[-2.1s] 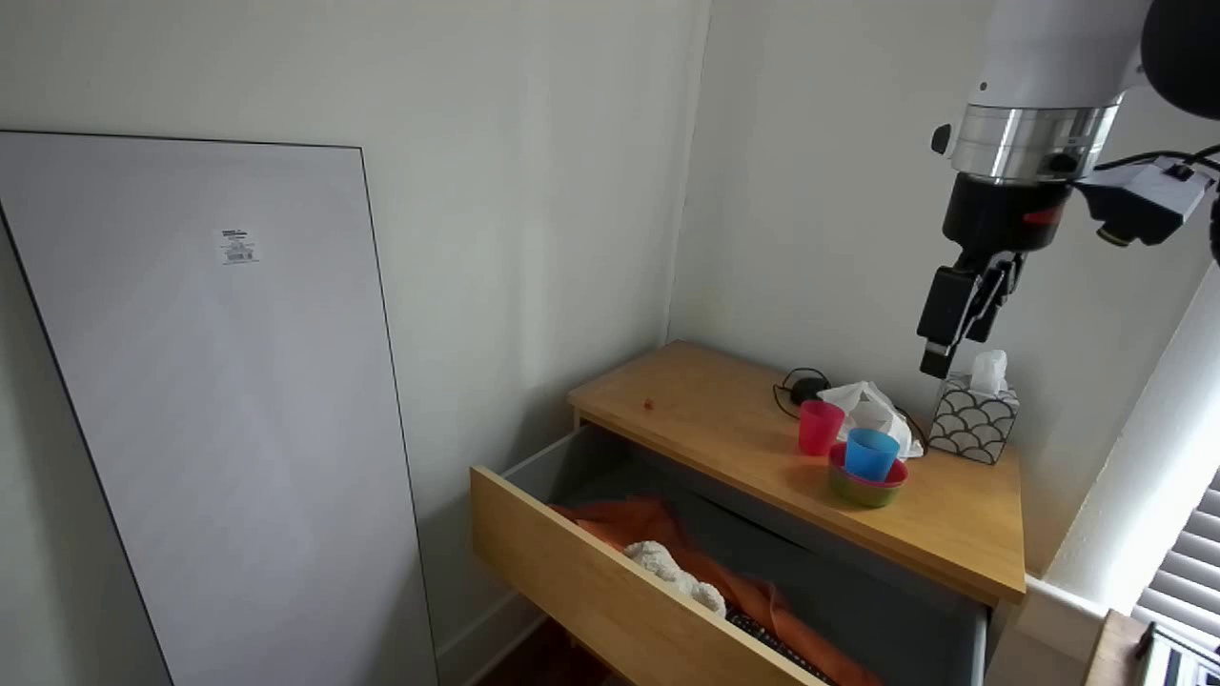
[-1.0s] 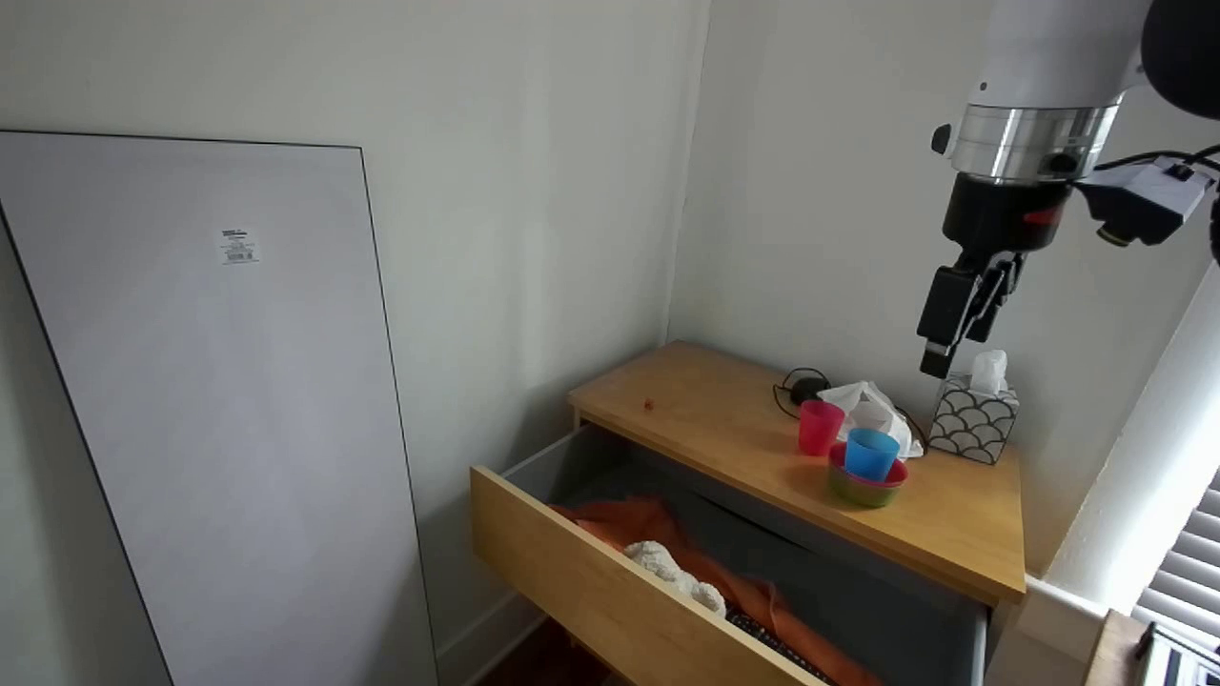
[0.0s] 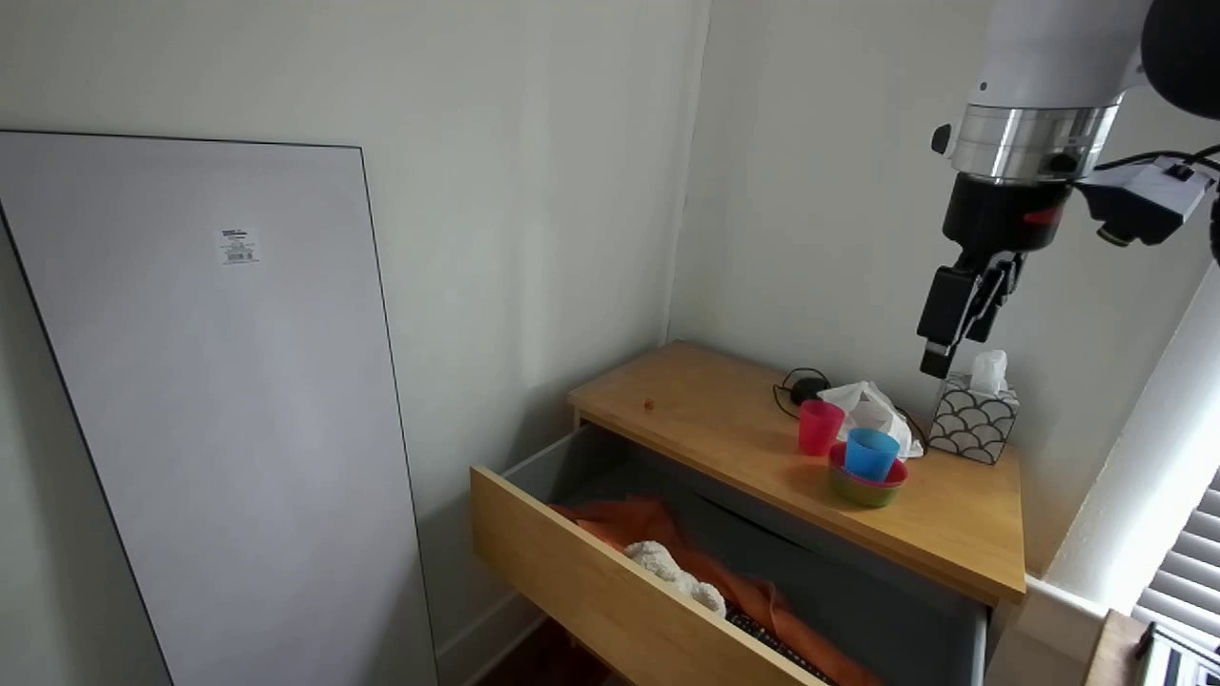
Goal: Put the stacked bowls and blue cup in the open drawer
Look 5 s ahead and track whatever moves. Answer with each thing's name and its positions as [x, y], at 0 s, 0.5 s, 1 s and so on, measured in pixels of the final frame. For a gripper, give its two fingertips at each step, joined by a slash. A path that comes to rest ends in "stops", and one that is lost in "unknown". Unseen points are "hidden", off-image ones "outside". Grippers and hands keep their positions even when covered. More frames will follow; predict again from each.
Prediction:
gripper: [971, 340]/[935, 372] [971, 340]/[935, 372] [971, 340]/[935, 372] [971, 340]/[935, 372] [971, 340]/[935, 372] [971, 340]/[935, 372] [964, 337]/[927, 367] [927, 347]/[883, 364] [906, 387]/[862, 403] [904, 433]/[861, 450] [899, 435]/[857, 452]

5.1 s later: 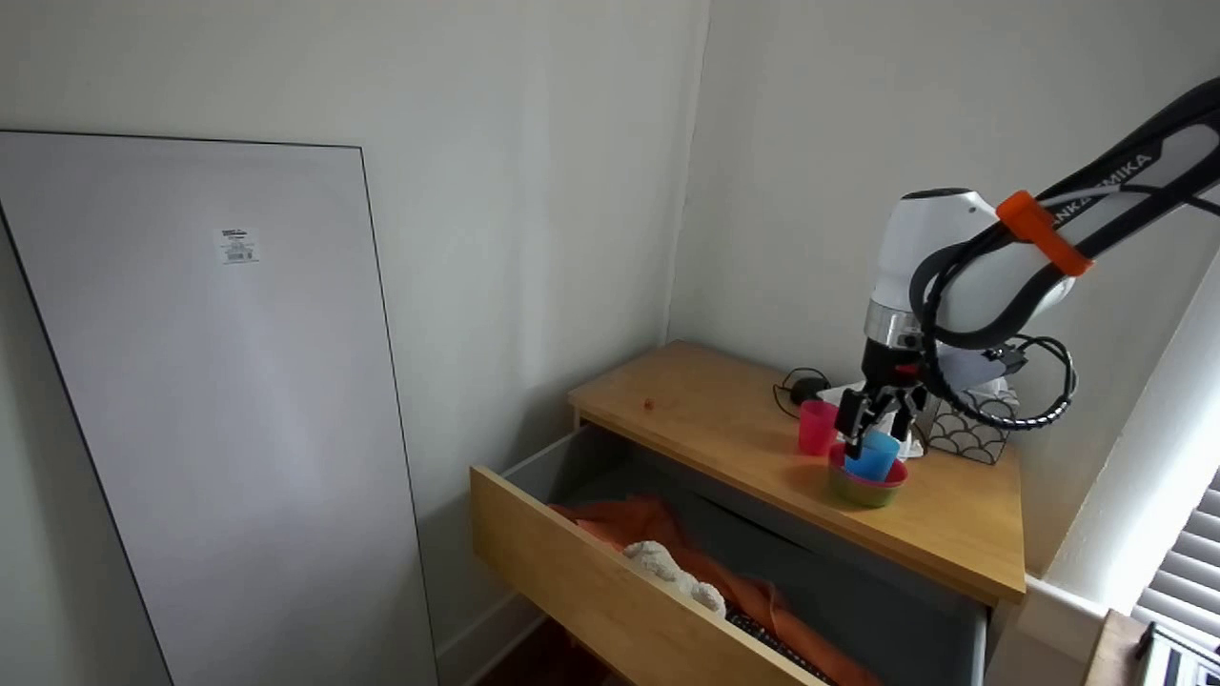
stacked green and pink bowls: [865, 478] [865, 478] [865, 478] [865, 478] [866, 479] [863, 483] [849, 494] [825, 514] [811, 524] [819, 535] [833, 558]
blue cup: [869, 457] [869, 457] [869, 457] [869, 457] [870, 458] [869, 462] [856, 472] [827, 490] [812, 500] [821, 510] [834, 532]
gripper: [896, 439]/[853, 456] [880, 458]/[840, 476] [868, 462]/[836, 487] [863, 465]/[836, 495] [860, 481]/[841, 502] [848, 492]/[846, 495] [833, 503]/[832, 505] [813, 529]/[812, 532] [803, 550]/[802, 553] [803, 549]/[802, 552] [830, 577]/[829, 580]

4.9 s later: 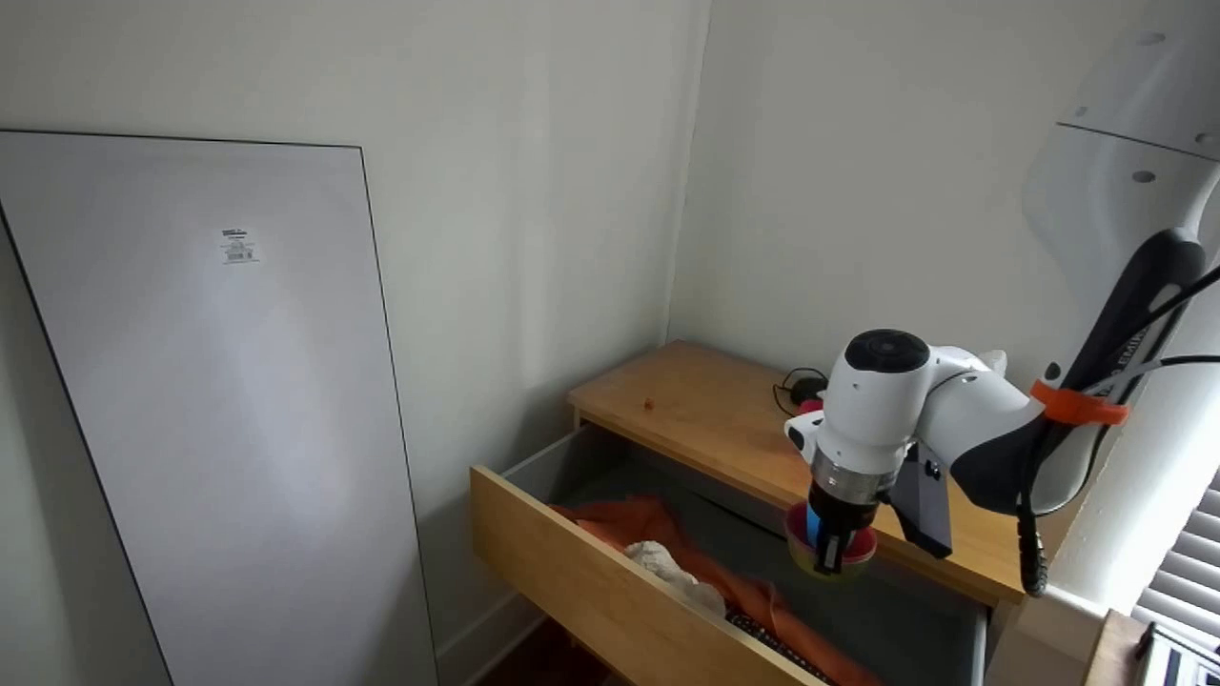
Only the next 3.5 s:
stacked green and pink bowls: [829, 543] [840, 596] [804, 615] [800, 639] stops
blue cup: [831, 518] [838, 569] [799, 589] [796, 614] stops
gripper: [822, 565]/[821, 568] [838, 625]/[838, 629] [806, 642]/[807, 646] [802, 668]/[804, 673] [798, 656]/outside [807, 634]/outside [795, 608]/[830, 675] [772, 515]/[777, 570]

